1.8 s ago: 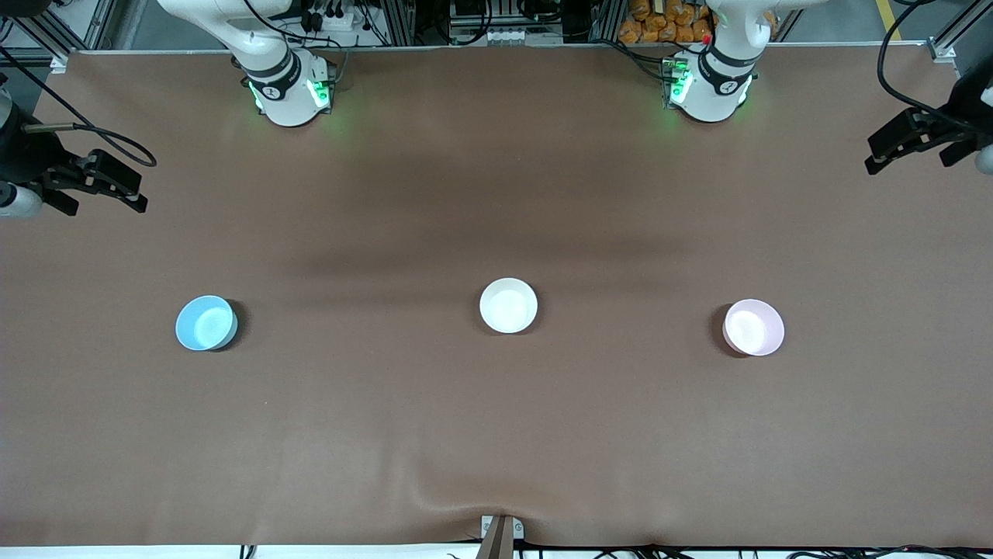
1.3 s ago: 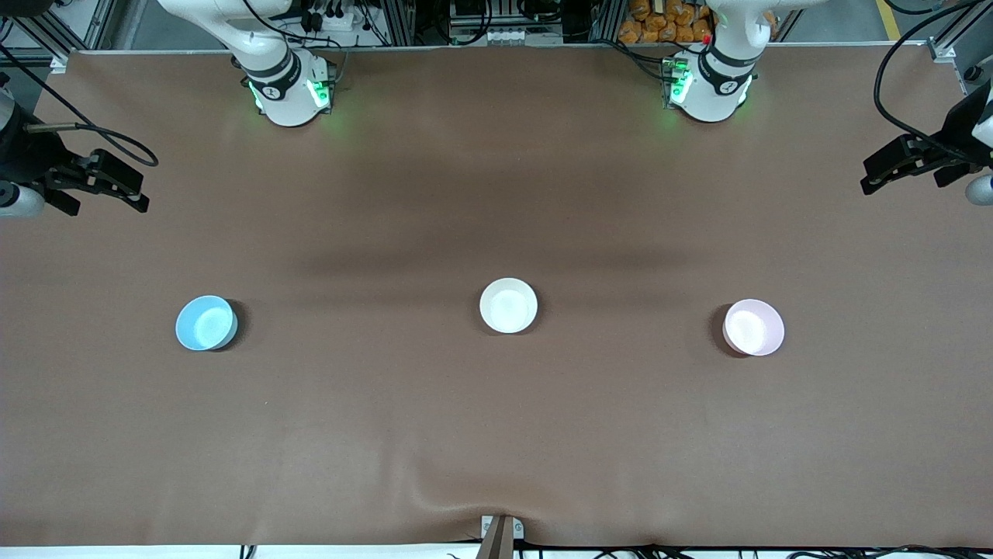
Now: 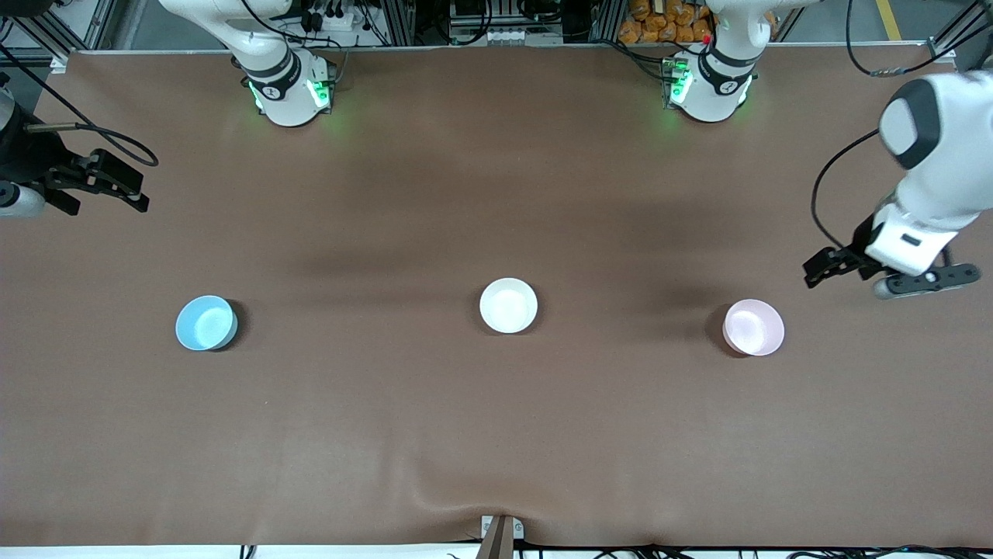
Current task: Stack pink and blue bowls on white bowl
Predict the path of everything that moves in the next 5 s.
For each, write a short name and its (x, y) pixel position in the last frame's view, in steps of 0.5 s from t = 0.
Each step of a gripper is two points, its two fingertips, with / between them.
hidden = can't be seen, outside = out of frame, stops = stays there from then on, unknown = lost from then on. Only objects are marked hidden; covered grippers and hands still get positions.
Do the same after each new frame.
pink bowl: (752, 328) (752, 328) (752, 328) (752, 328) (752, 328) (752, 327) (749, 325) (749, 325) (746, 316) (717, 313) (637, 303)
robot's left gripper: (811, 285)/(860, 276) (783, 304)/(826, 296) (767, 319)/(806, 312) (764, 323)/(799, 316) (764, 323)/(793, 317) (771, 321)/(778, 320) (776, 324)/(777, 324) (776, 325)/(777, 325) (781, 313)/(783, 313) (754, 309)/(755, 308) (667, 298)/(668, 297)

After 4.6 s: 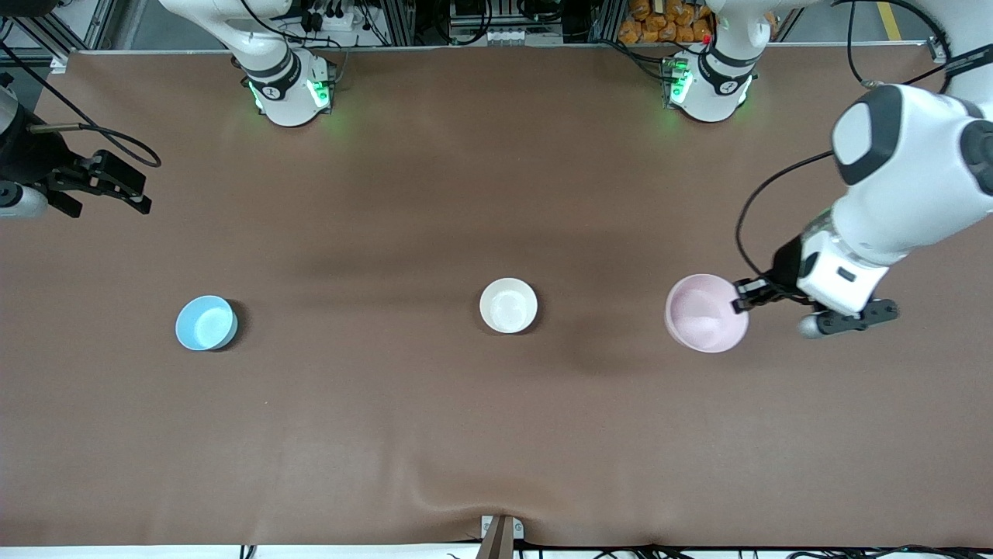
pink bowl: (706, 312) (610, 300) (550, 303) (513, 305) stops
robot's left gripper: (736, 309)/(737, 308) (643, 295)/(644, 295) (572, 296)/(573, 295) (540, 297)/(542, 297) (535, 298)/(537, 298) (531, 294)/(532, 293) (532, 294)/(534, 293) (523, 300)/(550, 290) (615, 313)/(659, 292) (759, 290)/(811, 269) (850, 239)/(910, 223)
robot's right gripper: (83, 211)/(146, 208) (86, 211)/(149, 208) (81, 212)/(144, 209) (79, 212)/(142, 209) (81, 214)/(144, 211) (81, 214)/(144, 211) (79, 215)/(142, 212) (87, 235)/(147, 235) (109, 270)/(160, 274) (128, 291)/(172, 298) (142, 307)/(179, 309)

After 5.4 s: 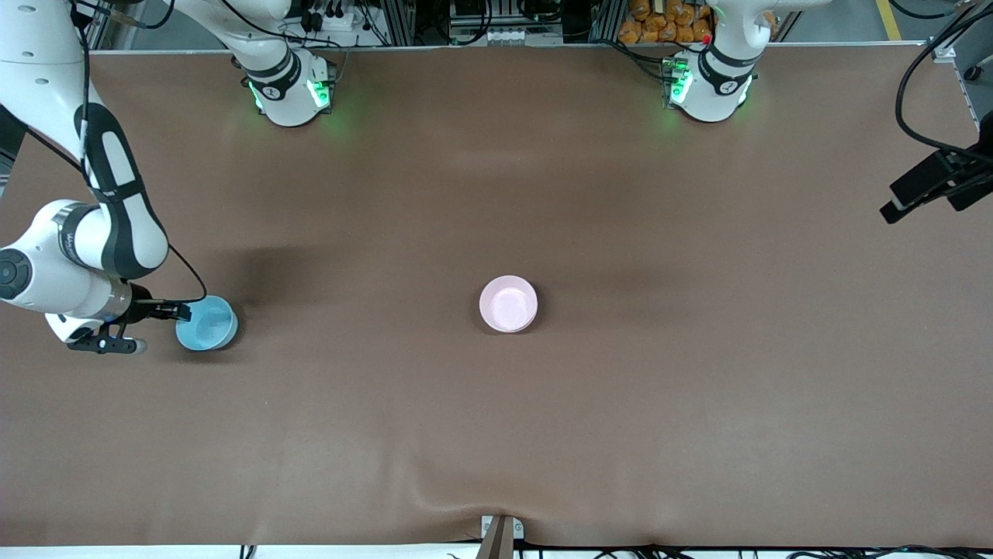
blue bowl: (206, 323) (207, 323) (215, 322) (268, 330) (359, 326) (421, 317) (468, 308) (503, 300) stops
robot's left gripper: (888, 217)/(950, 205) (898, 184)/(963, 175) (894, 177)/(959, 170) (879, 190)/(942, 183) (875, 196)/(939, 190) (870, 198)/(933, 193) stops
robot's right gripper: (162, 314)/(186, 316) (172, 318)/(185, 319) (181, 319)/(182, 319) (234, 321)/(235, 321) (335, 311)/(335, 311) (434, 295)/(435, 296) (467, 282)/(468, 283) (480, 284)/(481, 284) (483, 279)/(487, 282) (461, 286)/(487, 308) (352, 332)/(386, 360)

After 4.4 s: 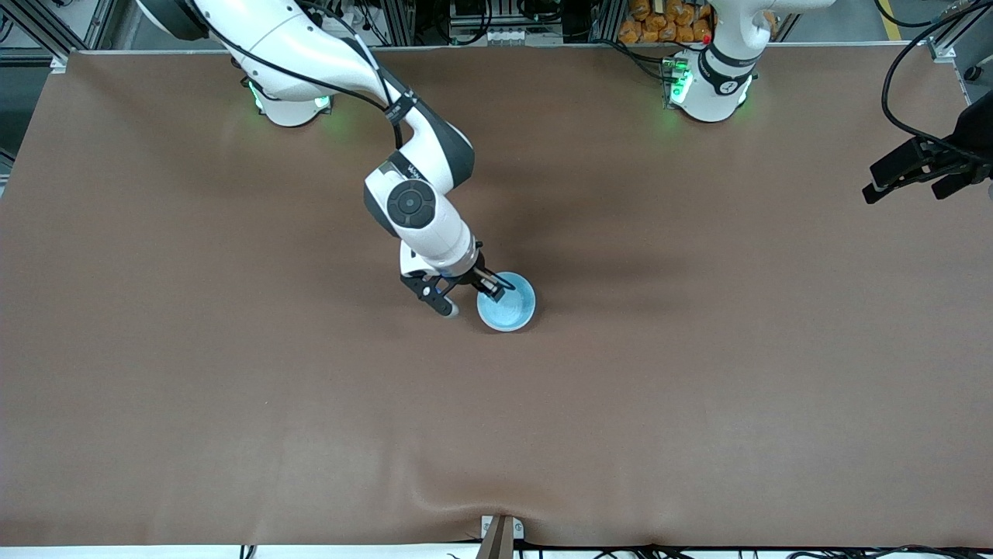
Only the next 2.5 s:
robot's left gripper: (869, 198)/(932, 193) (868, 198)/(931, 193) (853, 196)/(918, 193) stops
robot's right gripper: (472, 280)/(493, 296) (393, 318)/(425, 348) (259, 338)/(300, 359) (165, 299)/(220, 312) (75, 229)/(144, 238) (96, 204)/(163, 208)

